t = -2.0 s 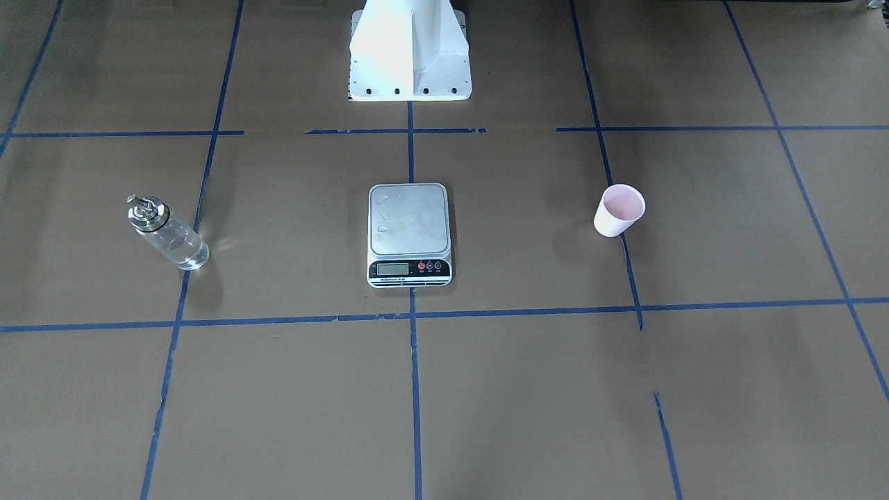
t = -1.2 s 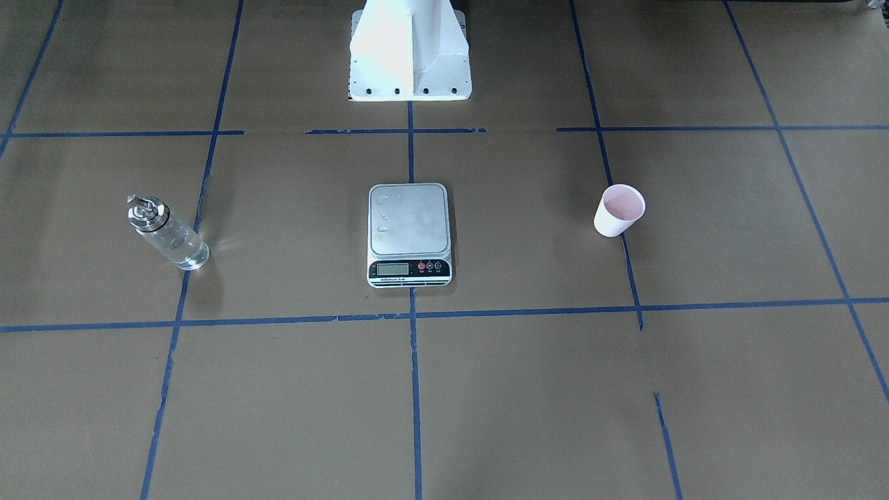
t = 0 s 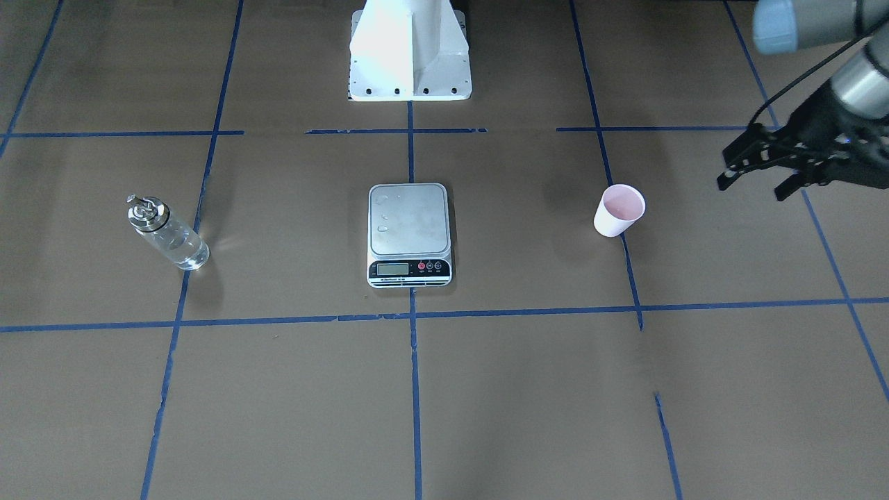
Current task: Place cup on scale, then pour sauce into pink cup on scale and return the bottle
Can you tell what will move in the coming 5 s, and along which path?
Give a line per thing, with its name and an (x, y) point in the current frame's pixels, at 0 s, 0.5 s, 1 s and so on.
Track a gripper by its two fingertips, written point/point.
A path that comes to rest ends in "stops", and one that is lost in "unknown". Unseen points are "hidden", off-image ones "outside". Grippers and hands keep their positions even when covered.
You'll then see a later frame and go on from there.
pink cup: (620, 210) (620, 210) (620, 210) (619, 209) (617, 206) (610, 203) (554, 189) (497, 175) (443, 163) (431, 175) (419, 187)
robot's left gripper: (732, 197)/(679, 194) (673, 195)/(626, 203) (678, 194)/(634, 200) (669, 194)/(626, 200) (659, 193)/(620, 198) (634, 194)/(631, 194) (609, 165)/(608, 165) (529, 143)/(528, 143) (450, 155)/(448, 155) (424, 176)/(423, 177) (424, 182)/(422, 183)

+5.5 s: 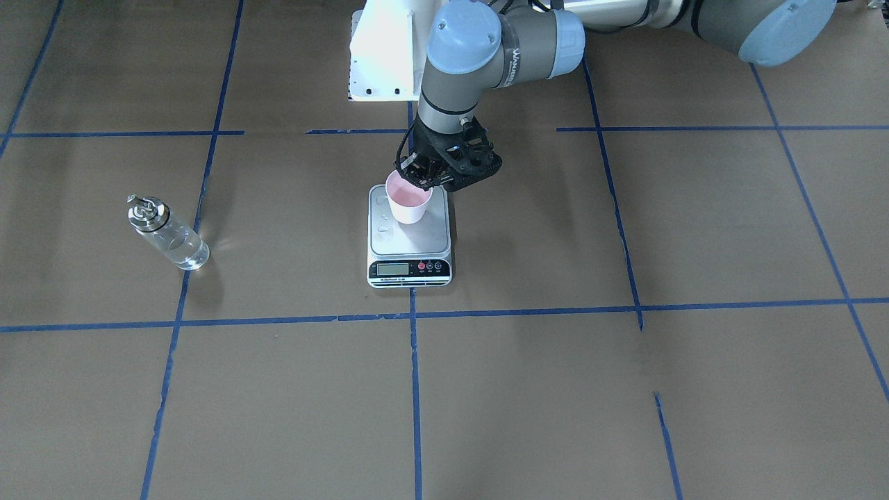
robot's left gripper: (424, 183)/(423, 184) (424, 187)/(422, 187) (432, 185)/(414, 192) (447, 171)/(404, 185) (480, 160)/(429, 171) (568, 164)/(512, 168) (692, 181)/(627, 176) outside/(852, 189) outside stops
robot's right gripper: outside outside outside outside outside (109, 96)/(53, 96) (176, 114)/(122, 118) (178, 136)/(126, 146) (158, 170)/(106, 184) (179, 179)/(127, 192) (202, 199)/(150, 210)

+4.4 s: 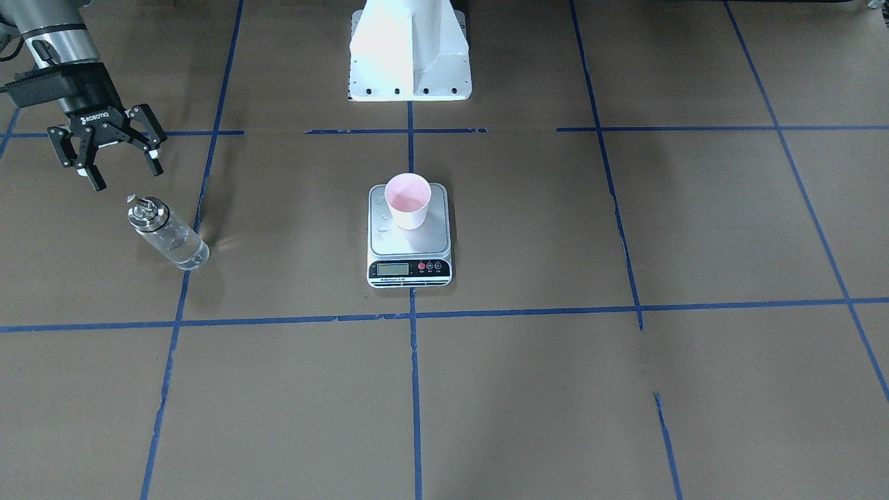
clear glass bottle with metal spout: (169, 233) (169, 233) (169, 233) (169, 233) (169, 233) (169, 233) (175, 228) (186, 219) (202, 210) (228, 203) (254, 197)
robot's right gripper: (171, 176)/(119, 190) (200, 195)/(149, 207) (204, 207)/(152, 218) (204, 215)/(150, 225) (203, 227)/(149, 236) (203, 236)/(148, 245) (210, 247)/(160, 256) (206, 246)/(165, 254) (233, 226)/(186, 233) (262, 219)/(214, 225) (274, 215)/(234, 213)

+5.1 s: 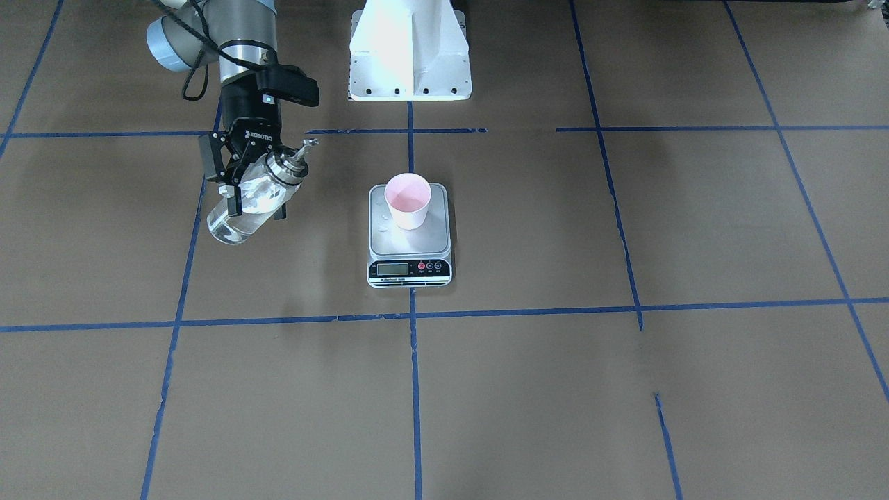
clear glass bottle with metal spout: (257, 196) (273, 197) (290, 198) (305, 200) (315, 202) (313, 199) (311, 196) stops
robot's right gripper: (277, 214)/(237, 211) (294, 209)/(263, 201) (301, 214)/(275, 203) (319, 223)/(301, 210) (318, 222)/(305, 207) (310, 219)/(302, 201) (308, 216)/(304, 197) stops

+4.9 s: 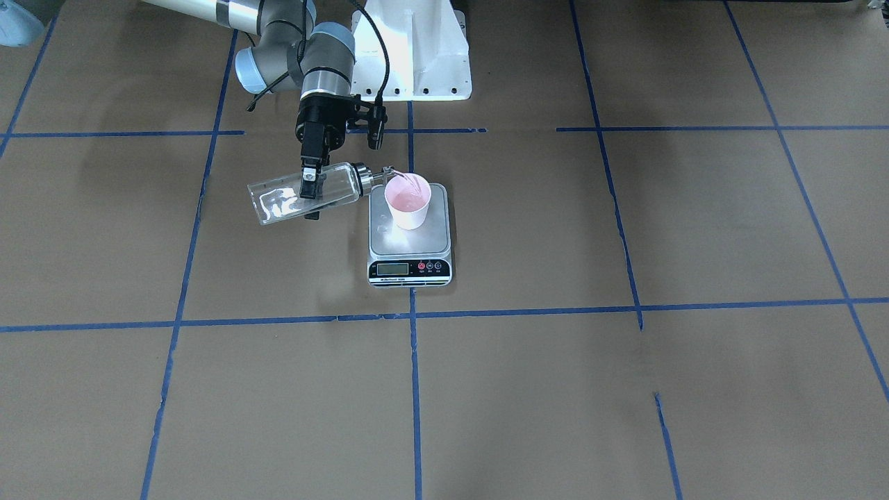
clear glass bottle with metal spout: (313, 192) (313, 191) (314, 190) (315, 184) (316, 178) (305, 175) (272, 182) (225, 196) (178, 211) (169, 217) (168, 221)
robot's right gripper: (310, 213)/(306, 193) (310, 212)/(305, 193) (315, 212)/(304, 193) (322, 208)/(304, 190) (331, 198)/(302, 185) (331, 193)/(292, 189) (296, 192)/(254, 196) (225, 209)/(186, 214) (197, 229)/(158, 232) (192, 236)/(153, 238) (191, 241)/(152, 242)

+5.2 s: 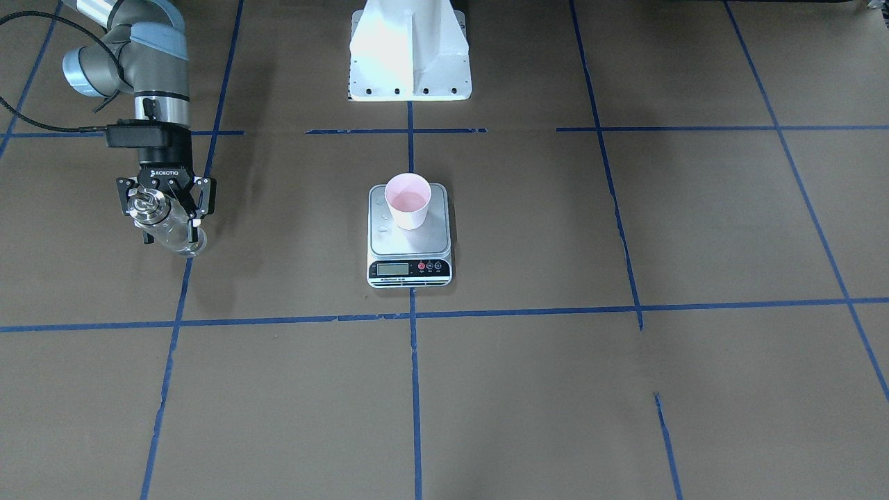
robot's right gripper: (193, 241)/(154, 242) (198, 239)/(161, 241) (195, 242)/(158, 244) (194, 244)/(157, 245) (200, 239)/(147, 241) (201, 235)/(148, 237) (210, 222)/(158, 227) (191, 193)/(138, 198) (169, 175)/(114, 180) (140, 152)/(81, 156) (104, 156)/(40, 159)

